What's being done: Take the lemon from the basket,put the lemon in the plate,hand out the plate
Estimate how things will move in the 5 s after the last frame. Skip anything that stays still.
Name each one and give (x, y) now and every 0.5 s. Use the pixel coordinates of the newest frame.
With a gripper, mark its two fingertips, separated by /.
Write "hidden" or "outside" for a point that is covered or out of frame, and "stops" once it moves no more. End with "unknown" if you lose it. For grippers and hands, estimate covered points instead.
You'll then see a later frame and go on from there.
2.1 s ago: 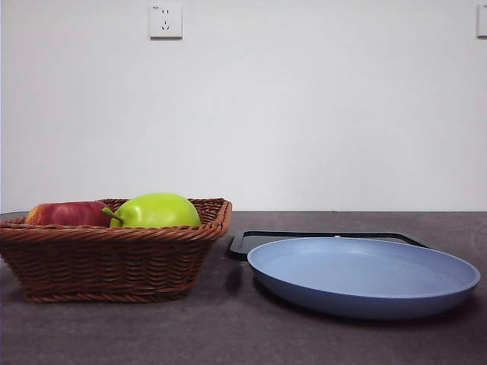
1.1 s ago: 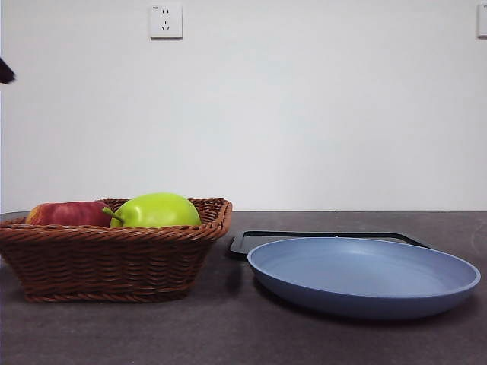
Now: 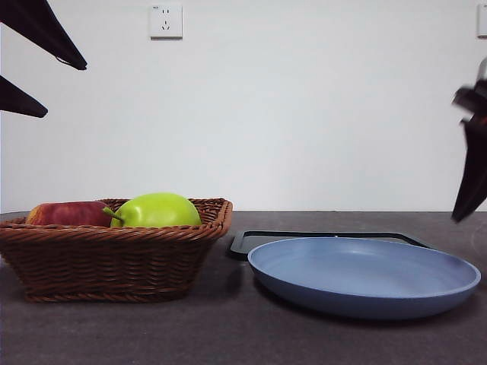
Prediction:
blue plate: (364, 277) (361, 277) (368, 280) (380, 223) (387, 187) (387, 189) (387, 189) (387, 190) (387, 197) (365, 204) (329, 209)
yellow lemon: hidden hidden hidden hidden hidden hidden (215, 120) (346, 86) (373, 163) (354, 179) (317, 195)
left gripper: (46, 113)/(85, 67) (46, 113)/(85, 67) (48, 113)/(87, 66) (73, 89)/(114, 59) (142, 174)/(179, 172) (129, 206)/(169, 209) (193, 129)/(244, 125) (310, 96)/(387, 89) (332, 167)/(410, 166) outside outside
right gripper: (454, 221)/(459, 221) (443, 263)/(472, 268) (454, 281)/(462, 284) (479, 223)/(485, 227) (485, 187)/(485, 193) (485, 188)/(485, 194) (485, 188)/(485, 194) (485, 188)/(485, 194) outside outside (393, 205)/(400, 207)

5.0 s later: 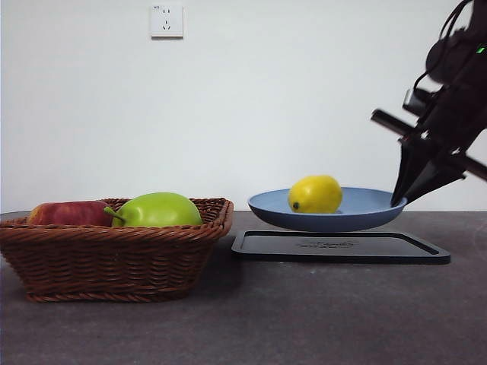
blue plate: (327, 209) (324, 233) stops
yellow lemon: (315, 195) (314, 221) stops
left gripper: outside outside outside (101, 5)/(107, 2) (51, 17)/(57, 13) (23, 29)/(28, 23) outside outside outside outside outside
right gripper: (393, 205)/(400, 207) (382, 230)/(395, 238) (387, 159)/(412, 170) outside outside outside outside outside outside outside outside

